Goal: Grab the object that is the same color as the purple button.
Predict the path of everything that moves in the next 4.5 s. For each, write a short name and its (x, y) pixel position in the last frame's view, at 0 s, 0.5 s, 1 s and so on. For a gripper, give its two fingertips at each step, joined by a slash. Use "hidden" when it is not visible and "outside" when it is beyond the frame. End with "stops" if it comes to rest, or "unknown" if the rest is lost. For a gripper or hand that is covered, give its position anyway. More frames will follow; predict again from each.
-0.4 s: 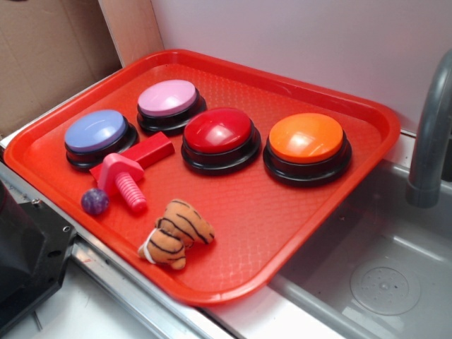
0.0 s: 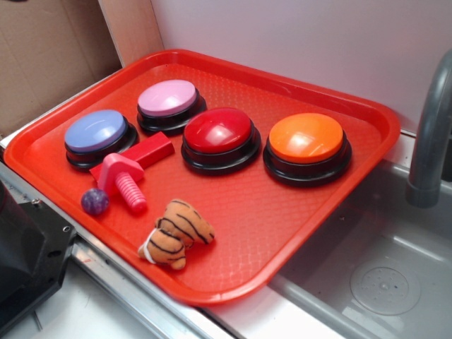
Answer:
purple marbled ball: (95, 201) (95, 201) (95, 201) hidden hidden hidden (104, 203) (105, 202) (99, 154) (91, 94)
pink toy bolt: (122, 181) (122, 181) (122, 181) (122, 181) (122, 181) (122, 181) (127, 181) (134, 183) stops
robot's right gripper: outside/(21, 5) outside/(31, 61) (23, 101)/(57, 118) (57, 153)/(89, 173) (72, 179)/(102, 199) (82, 194)/(110, 215) (90, 198)/(116, 217) (102, 199)/(122, 213) (91, 176)/(110, 188) (90, 100)/(111, 107)

